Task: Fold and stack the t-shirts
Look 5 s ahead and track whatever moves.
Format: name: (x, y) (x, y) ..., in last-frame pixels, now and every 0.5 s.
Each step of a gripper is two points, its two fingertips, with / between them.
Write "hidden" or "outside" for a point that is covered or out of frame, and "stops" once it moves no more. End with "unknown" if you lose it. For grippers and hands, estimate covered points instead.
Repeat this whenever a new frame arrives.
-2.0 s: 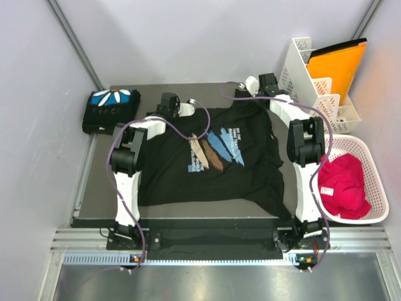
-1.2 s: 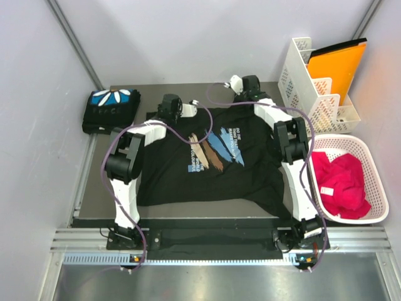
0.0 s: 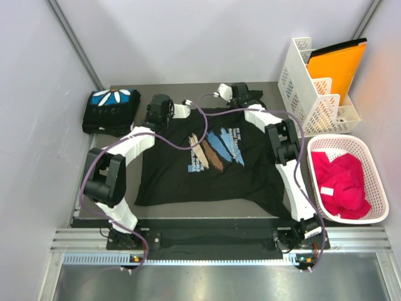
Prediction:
robot's left gripper: (152, 103)/(152, 103) (156, 104)/(156, 104) (160, 105)/(160, 105) (164, 106)/(164, 106) (169, 93)/(169, 94) (169, 91)/(177, 105) (168, 94)/(176, 109) (165, 90)/(176, 106) (176, 62)/(194, 75) (188, 68)/(206, 82) (180, 62)/(197, 74)
robot's right gripper: (243, 101)/(243, 101) (237, 99)/(237, 99) (240, 97)/(240, 97) (243, 87)/(243, 87) (247, 68)/(262, 54) (253, 91)/(269, 75) (267, 106)/(282, 90) (266, 108)/(282, 94) (267, 103)/(287, 92) (271, 103)/(289, 93) (268, 105)/(285, 94)

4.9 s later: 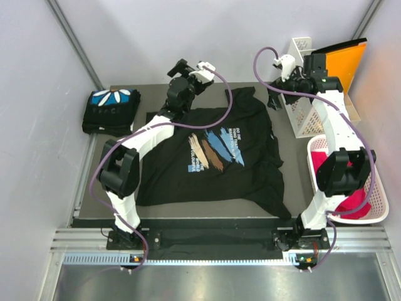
robot's left gripper: (180, 62)/(198, 74) (183, 85)/(197, 99) (200, 98)/(214, 112) (198, 106)/(213, 117) (170, 85)/(187, 94) (171, 103)/(176, 107) (173, 102)/(178, 106) (167, 87)/(179, 98) (164, 91)/(175, 103) (165, 99)/(174, 112) (163, 102)/(171, 113)
robot's right gripper: (269, 105)/(285, 93) (266, 106)/(281, 94) (264, 123)/(278, 111) (267, 114)/(281, 100) (263, 110)/(277, 99) (270, 88)/(270, 88) (265, 94)/(267, 93) (260, 94)/(264, 93) (258, 100)/(258, 100) (262, 101)/(262, 101) (258, 106)/(258, 106)

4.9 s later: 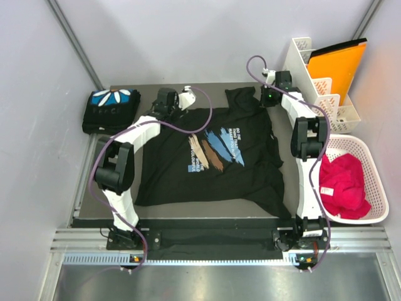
robot's left gripper: (162, 103)/(171, 114) (164, 99)/(173, 110) (163, 101)/(171, 111) (163, 101)/(171, 111) (163, 100)/(171, 110) (163, 99)/(172, 109) (165, 99)/(173, 109) (164, 99)/(172, 109) (164, 98)/(173, 108) (166, 96)/(175, 106) (172, 95)/(179, 105)
robot's right gripper: (259, 106)/(259, 106) (263, 107)/(263, 107) (268, 106)/(268, 106) (270, 108)/(270, 108) (272, 112)/(272, 112) (269, 108)/(273, 107) (253, 92)/(253, 92) (243, 102)/(243, 102) (240, 109)/(240, 109) (242, 109)/(242, 109) (241, 104)/(241, 104)

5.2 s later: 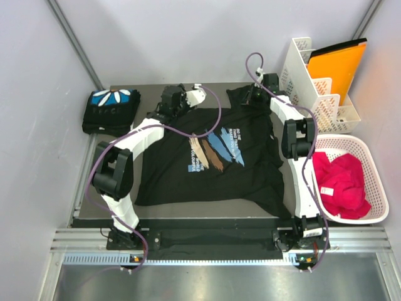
robot's left gripper: (172, 94)/(180, 104) (173, 94)/(180, 105) (171, 93)/(179, 104) (172, 93)/(179, 103) (173, 92)/(181, 102) (173, 90)/(181, 101) (174, 90)/(181, 101) (176, 89)/(183, 99) (178, 93)/(185, 104) (179, 94)/(186, 106) (169, 105)/(174, 123)
robot's right gripper: (241, 103)/(241, 103) (243, 101)/(243, 101) (245, 93)/(245, 93) (259, 100)/(259, 100) (259, 99)/(259, 99) (258, 103)/(258, 103) (258, 106)/(258, 106) (257, 104)/(257, 104) (255, 95)/(255, 95) (253, 85)/(259, 85) (269, 92)/(280, 87)

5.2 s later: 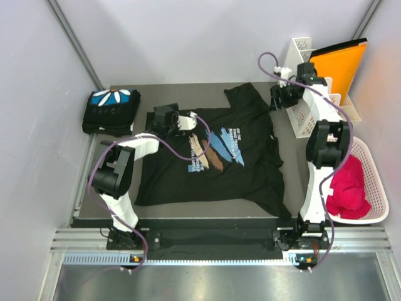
robot's left gripper: (162, 107)/(167, 125) (154, 102)/(161, 119) (148, 110)/(156, 125) (150, 111)/(156, 125) (150, 111)/(156, 124) (150, 112)/(156, 123) (151, 119)/(151, 119) (148, 120)/(148, 120) (147, 120)/(147, 120) (146, 120)/(146, 120) (143, 119)/(143, 119)
robot's right gripper: (269, 110)/(279, 106) (266, 115)/(273, 112) (263, 124)/(270, 120) (262, 124)/(269, 120) (265, 123)/(271, 119) (265, 123)/(271, 119) (266, 121)/(268, 120) (269, 119)/(270, 118) (271, 120)/(272, 119) stops

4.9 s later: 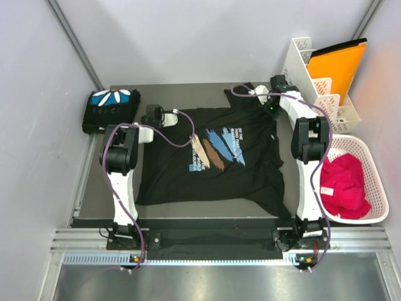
robot's left gripper: (144, 119)/(144, 119) (141, 115)/(142, 116) (140, 102)/(141, 104) (144, 109)/(145, 110) (153, 119)/(153, 119) (152, 101)/(152, 101) (156, 104)/(156, 104) (157, 110)/(157, 110) (156, 108)/(156, 108) (157, 113)/(157, 113) (156, 114)/(156, 114)
robot's right gripper: (273, 120)/(274, 119) (275, 122)/(281, 115) (275, 119)/(283, 111) (269, 106)/(275, 99) (260, 130)/(260, 130) (256, 109)/(256, 109) (255, 113)/(255, 113) (254, 114)/(254, 114) (251, 114)/(251, 114) stops

